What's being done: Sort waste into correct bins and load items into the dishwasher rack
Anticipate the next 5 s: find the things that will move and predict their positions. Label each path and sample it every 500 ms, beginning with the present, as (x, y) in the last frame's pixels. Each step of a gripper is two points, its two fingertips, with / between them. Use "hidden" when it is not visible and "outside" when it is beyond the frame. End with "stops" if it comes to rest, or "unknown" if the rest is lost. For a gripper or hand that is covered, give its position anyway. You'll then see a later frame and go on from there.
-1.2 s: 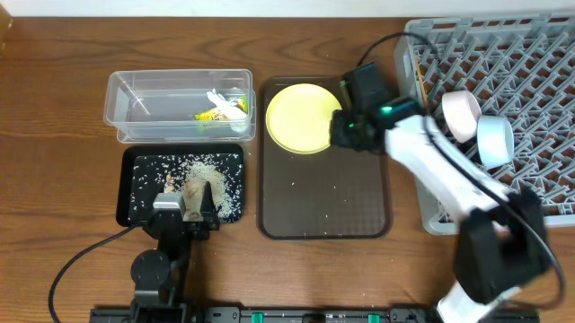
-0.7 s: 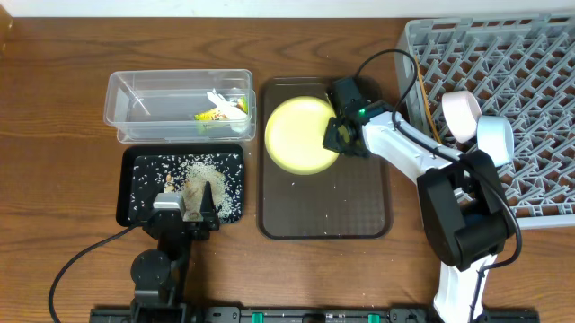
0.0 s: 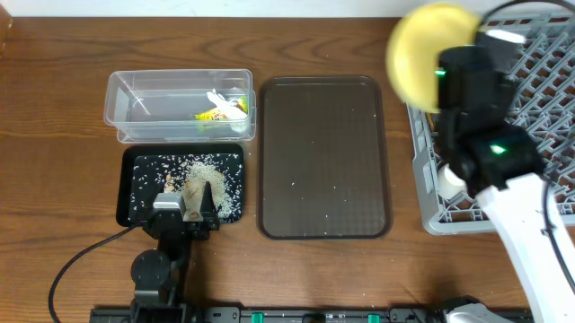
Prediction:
yellow plate: (437, 57) hidden (566, 77) (519, 98) (496, 104) stops
robot's right gripper: (496, 73)/(496, 73) outside outside (513, 88)/(536, 76) (467, 111)/(501, 104) (382, 137)/(428, 128) (365, 171)/(399, 162) (390, 245)/(424, 186) (382, 228)/(423, 190) (372, 214)/(413, 182) (372, 214)/(413, 183)

